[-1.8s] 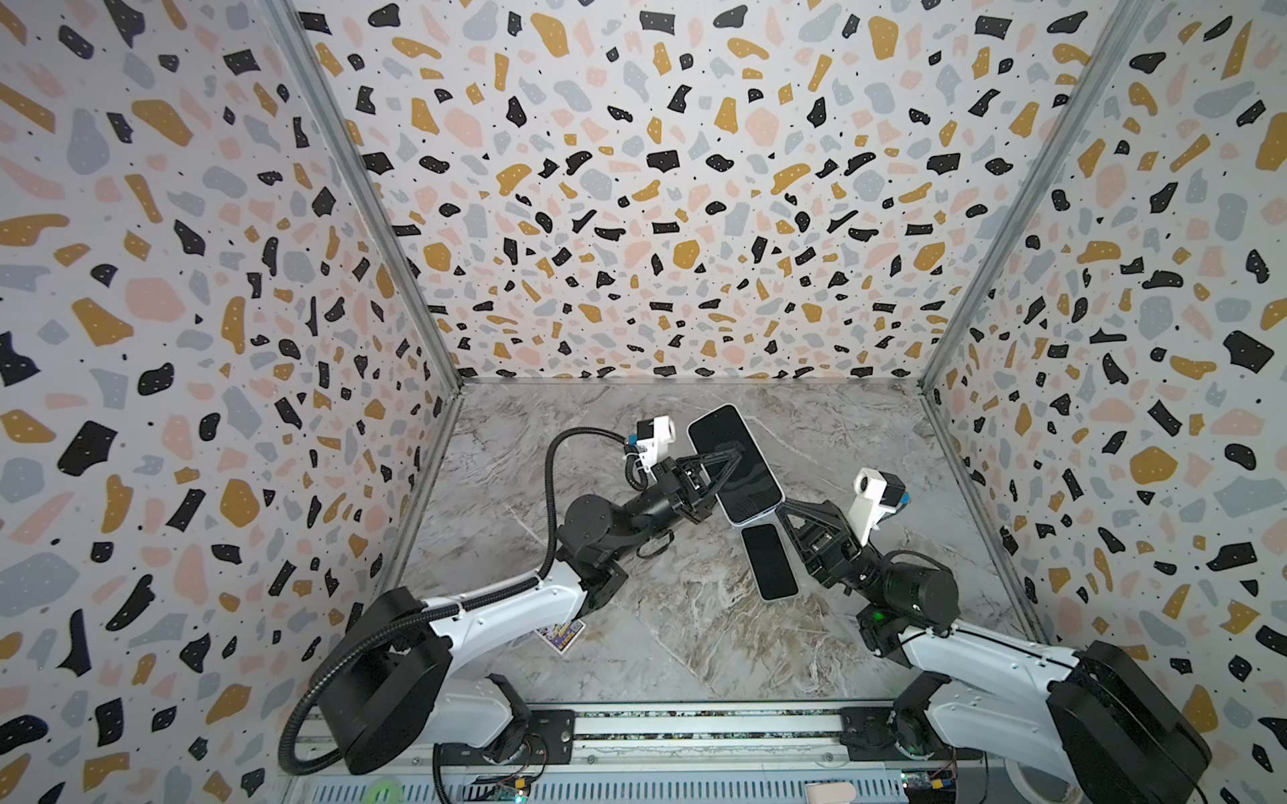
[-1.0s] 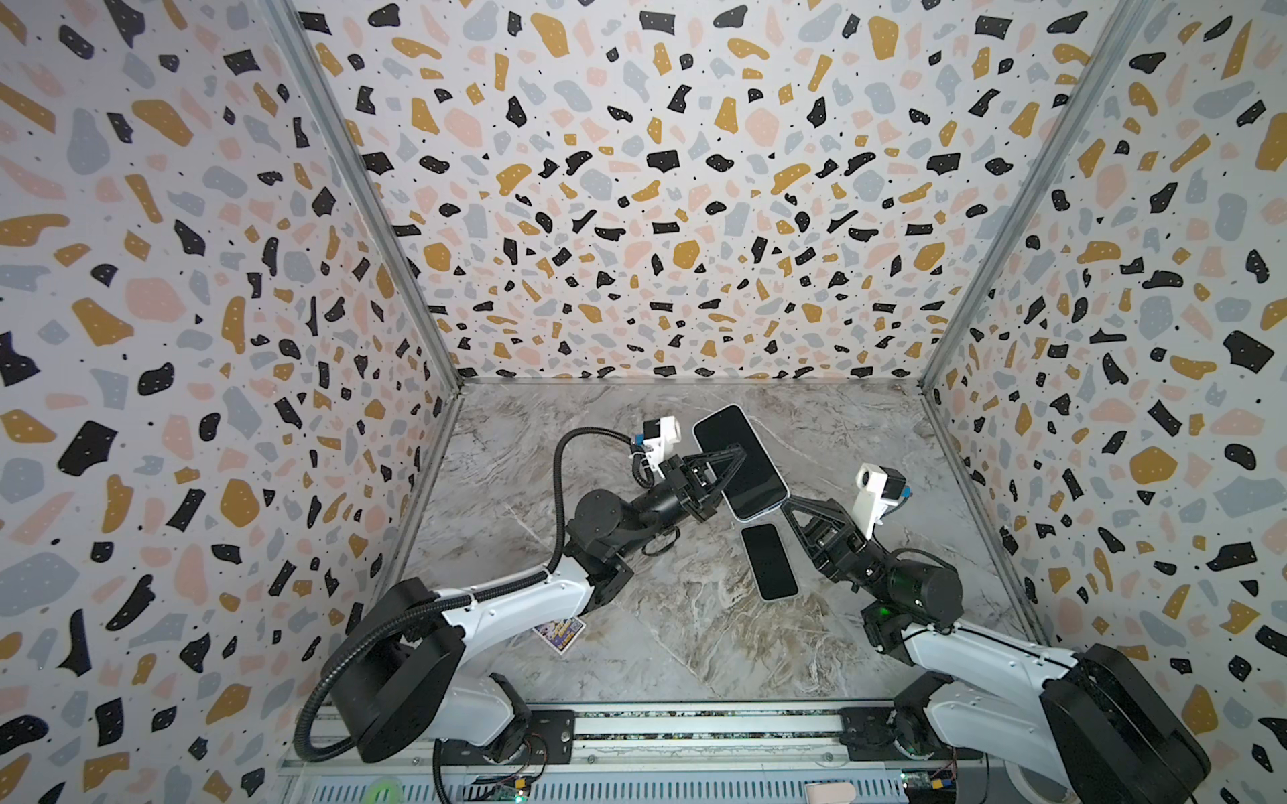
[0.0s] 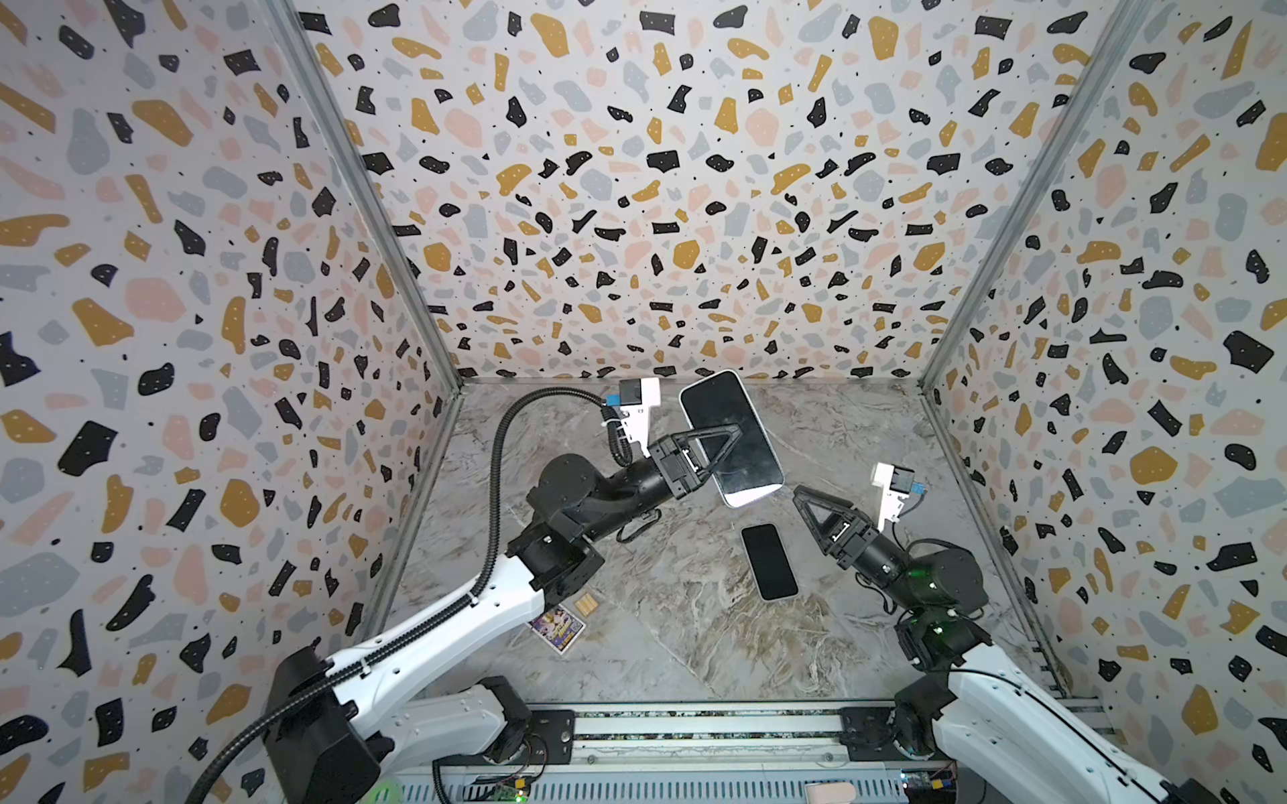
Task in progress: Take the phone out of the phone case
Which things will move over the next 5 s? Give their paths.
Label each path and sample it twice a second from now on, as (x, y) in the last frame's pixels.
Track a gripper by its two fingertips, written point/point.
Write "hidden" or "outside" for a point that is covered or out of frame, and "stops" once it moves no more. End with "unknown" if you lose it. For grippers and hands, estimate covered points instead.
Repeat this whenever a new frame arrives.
black phone: (730, 436) (742, 460) (743, 460) (744, 461) (744, 462) (749, 465) (757, 484) (758, 500) stops
light blue phone case: (730, 438) (742, 462) (743, 462) (744, 464) (744, 464) (749, 467) (757, 486) (758, 502) stops
robot's left gripper: (737, 429)/(738, 428) (747, 454)/(749, 453) (751, 453)/(753, 452) (751, 455)/(753, 454) (751, 456)/(753, 455) (754, 460)/(756, 459) (762, 480)/(764, 480) (767, 494)/(769, 492) (751, 497)/(762, 488) (719, 490)/(740, 475) (704, 452)/(767, 475)
robot's right gripper: (796, 497)/(796, 490) (790, 511)/(786, 502) (782, 514)/(777, 505) (780, 515)/(774, 505) (777, 515)/(771, 506) (775, 513)/(770, 506) (775, 509)/(772, 507) (779, 525)/(777, 525) stops

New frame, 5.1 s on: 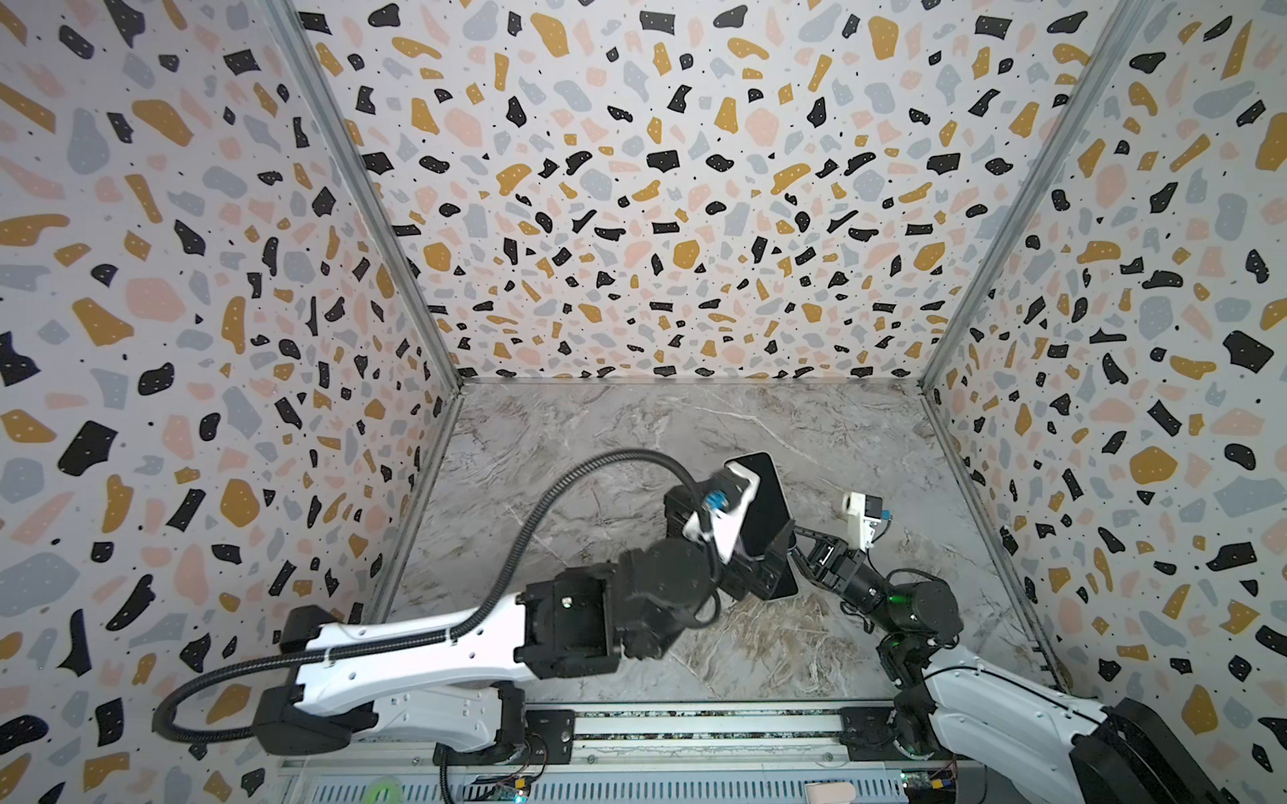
black phone: (758, 507) (760, 505) (762, 506) (764, 505) (766, 503) (765, 507) (755, 517) (714, 520) (691, 548) (681, 569) (680, 576)
light blue phone case: (758, 509) (760, 507) (762, 508) (764, 507) (766, 505) (766, 509) (760, 515) (734, 491) (688, 483) (676, 487) (676, 488)
robot's left gripper: (720, 479)/(789, 521) (743, 525)/(782, 575) (757, 527)/(785, 572) (757, 515)/(781, 557) (763, 509)/(782, 548) (763, 503)/(777, 533) (767, 519)/(769, 523) (713, 525)/(716, 529) (696, 562)/(699, 566) (684, 578)/(688, 582) (685, 587)/(687, 590)
robot's right gripper: (782, 526)/(780, 526) (783, 525)/(781, 525) (784, 528)/(782, 528) (785, 529)/(783, 529) (787, 525)/(785, 525) (784, 528)/(782, 528) (782, 529)/(781, 529) (759, 507)/(759, 509) (693, 488)/(694, 492) (683, 480)/(696, 510) (750, 442)/(758, 472)

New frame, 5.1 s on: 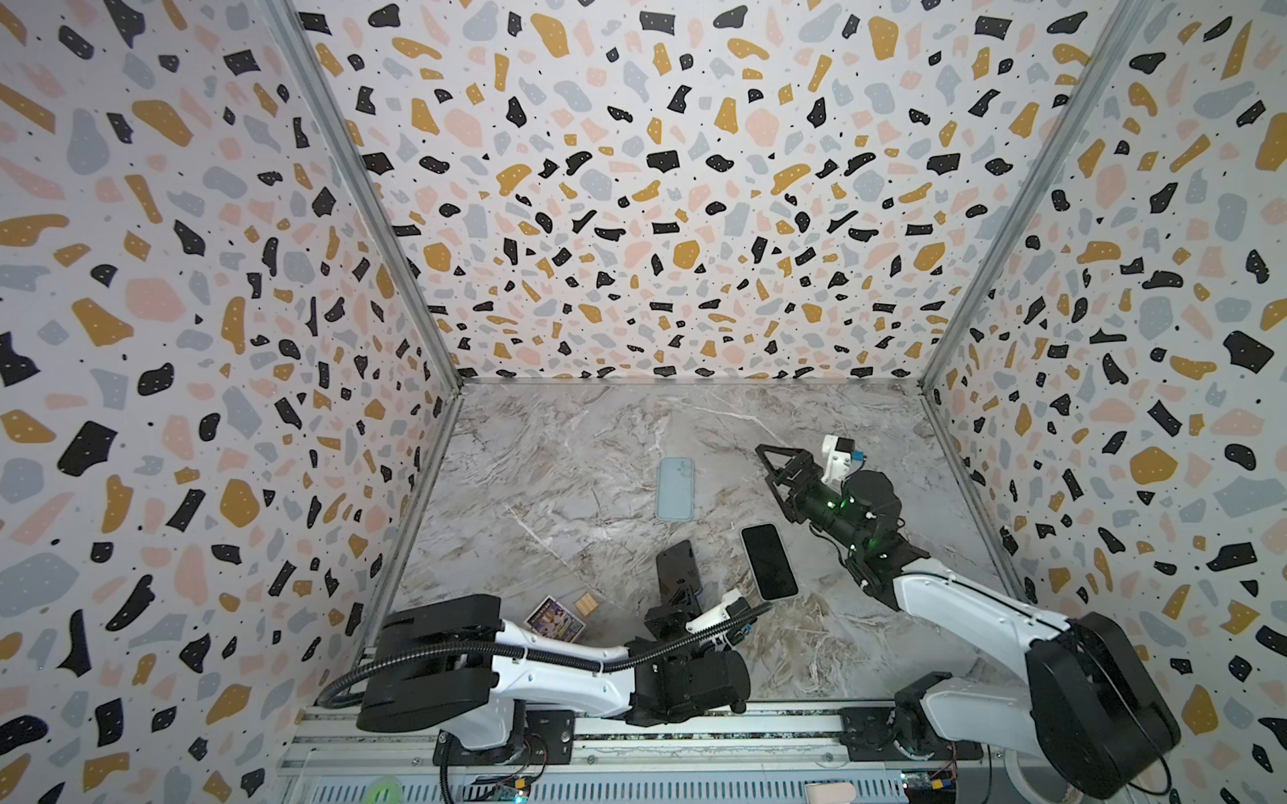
robot's left gripper: (684, 583)/(687, 586) (686, 583)/(688, 586) (683, 577)/(691, 593) (676, 578)/(685, 600) (678, 577)/(695, 606) (693, 522)/(734, 539) (732, 567)/(769, 561) (742, 577)/(773, 561) (752, 568)/(780, 551) (754, 570)/(778, 550) (762, 561)/(781, 541)
robot's right gripper: (758, 449)/(767, 477) (797, 474)/(802, 499) (790, 500)/(802, 529) (797, 518)/(812, 548) (806, 521)/(819, 552) (798, 540)/(822, 564) (782, 570)/(807, 584) (778, 567)/(800, 578) (771, 560)/(791, 569) stops

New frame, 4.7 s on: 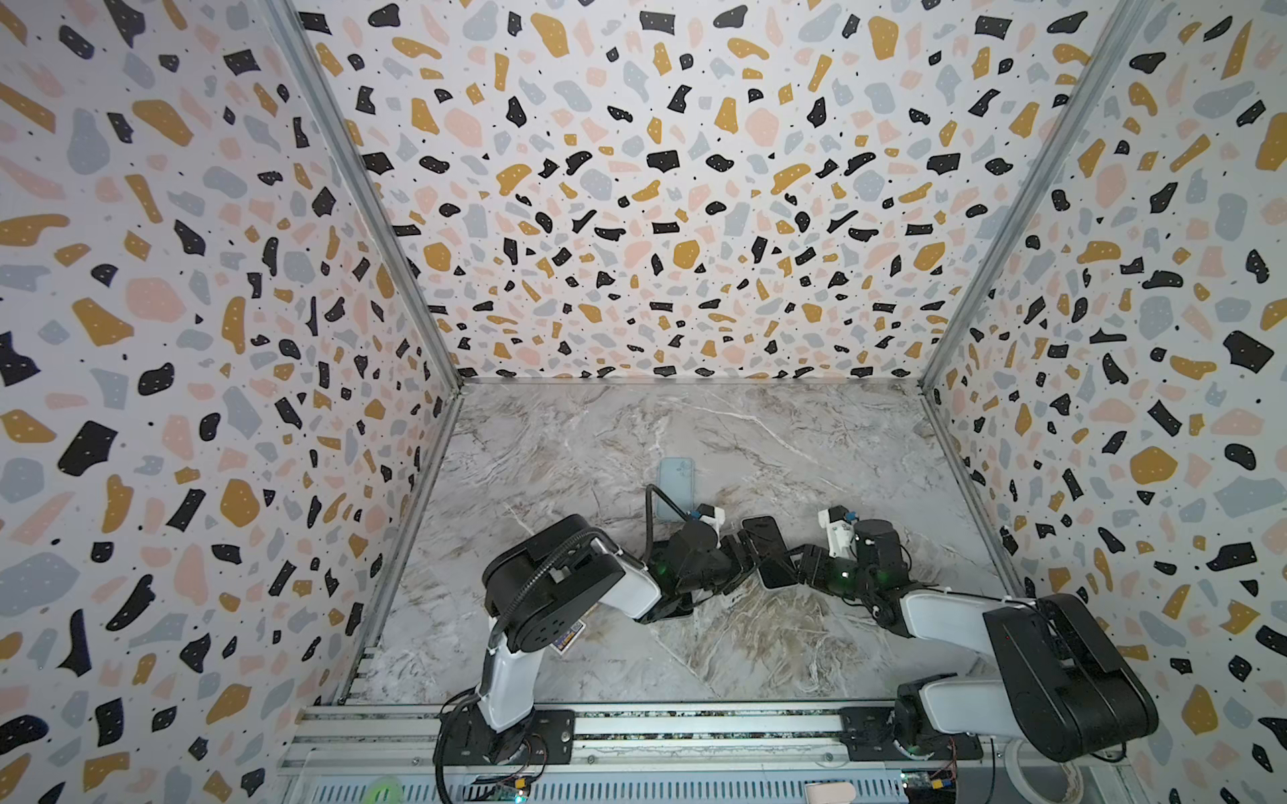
black phone in white case: (768, 553) (766, 549) (765, 546) (764, 547) (764, 549) (765, 550) (765, 550) (764, 549) (769, 549) (774, 548) (782, 507)
robot's left gripper: (756, 569)/(778, 549) (776, 560)/(793, 542) (769, 545)/(795, 533) (737, 517)/(772, 518) (746, 525)/(780, 528) (757, 533)/(789, 534) (762, 550)/(791, 546) (754, 547)/(774, 544) (767, 541)/(770, 541) (765, 543)/(768, 542) (772, 503)/(774, 500)
robot's right gripper: (775, 559)/(791, 567) (771, 562)/(785, 569) (771, 565)/(788, 575) (777, 569)/(795, 582) (774, 572)/(790, 586) (765, 559)/(779, 571) (767, 556)/(780, 567) (773, 558)/(785, 568) (775, 561)/(787, 571) (785, 557)/(800, 569) (805, 536)/(810, 548)

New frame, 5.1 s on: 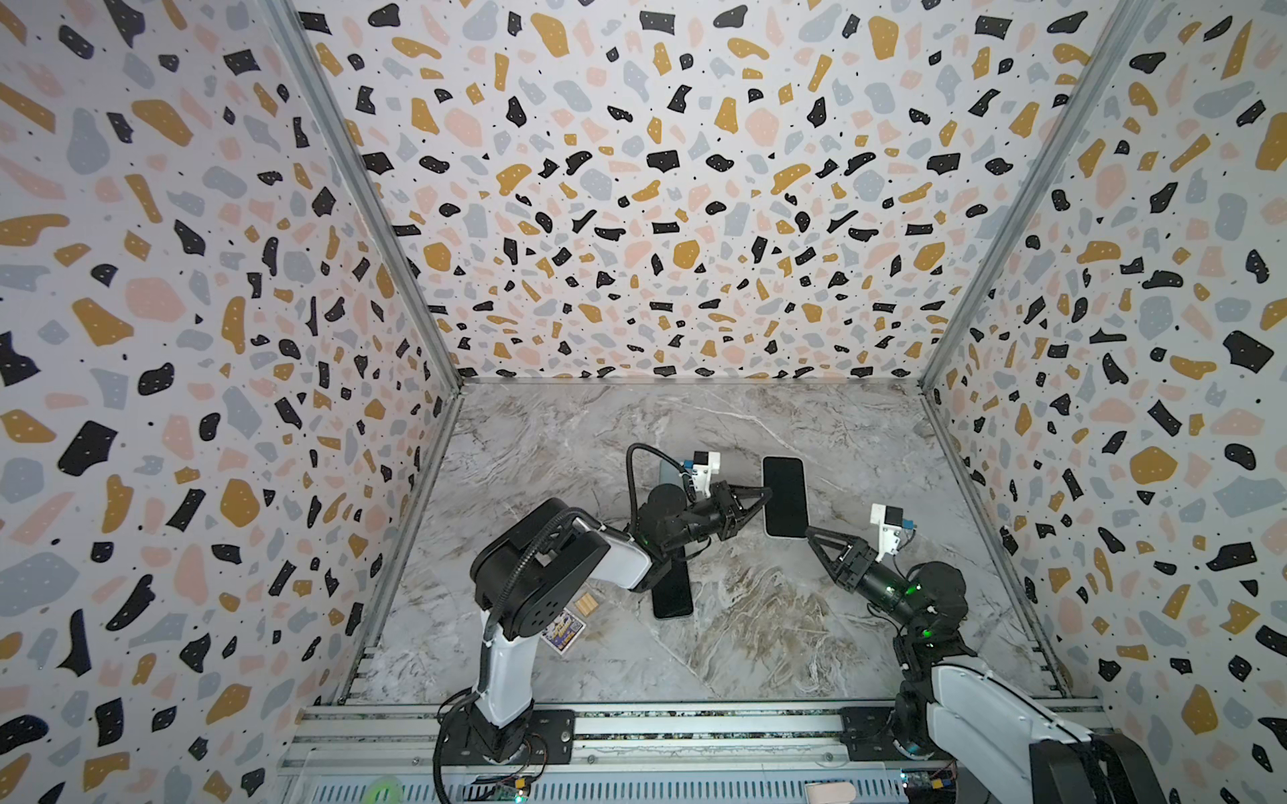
black phone in white case: (784, 496) (798, 498) (798, 505) (790, 515) (784, 521) (778, 490) (771, 456) (755, 459) stops
robot's left gripper: (772, 498)/(773, 496) (784, 498)/(785, 496) (788, 507)/(791, 498) (784, 518)/(790, 512) (773, 511)/(779, 508) (776, 504)/(778, 502) (753, 440)/(753, 439) (737, 453)/(738, 451) (728, 451)/(728, 450) stops
robot's right gripper: (807, 531)/(810, 541) (809, 526)/(806, 529) (803, 532)/(802, 533) (798, 542)/(798, 543) (793, 549)/(793, 550) (793, 547)/(791, 549) (798, 546)/(794, 536) (781, 530)/(779, 507) (777, 520)/(775, 504) (773, 513)/(772, 509) (767, 518)/(766, 515)

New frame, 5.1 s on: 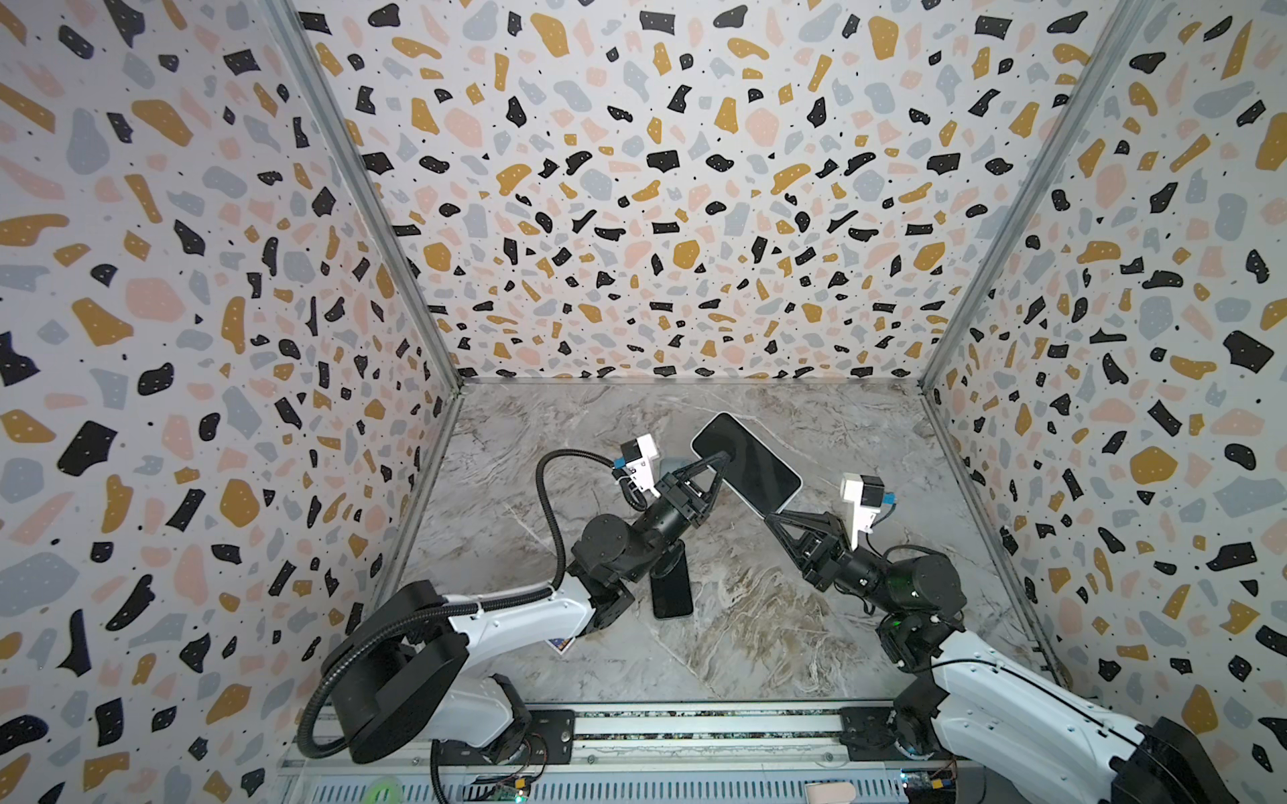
black phone in white case: (746, 464) (750, 464) (766, 482) (748, 466) (766, 478) (767, 476) (768, 475) (776, 474) (782, 474) (784, 472) (770, 484)
robot's left gripper: (728, 458)/(728, 456) (734, 449)/(734, 446) (747, 462)/(748, 459) (733, 449)/(733, 446) (752, 456)/(753, 455) (755, 453)/(756, 452) (758, 455)/(758, 454) (766, 452)/(765, 450) (781, 447)/(778, 444) (778, 442)/(779, 441) (766, 462)/(768, 460)
robot's right gripper: (765, 519)/(765, 515) (757, 518)/(758, 513) (745, 528)/(746, 525) (776, 545)/(786, 521) (801, 543)/(797, 515) (801, 532)/(795, 516) (797, 526)/(796, 521) (802, 531)/(800, 526) (802, 539)/(800, 533) (799, 532)/(798, 528) (786, 540)/(785, 537)

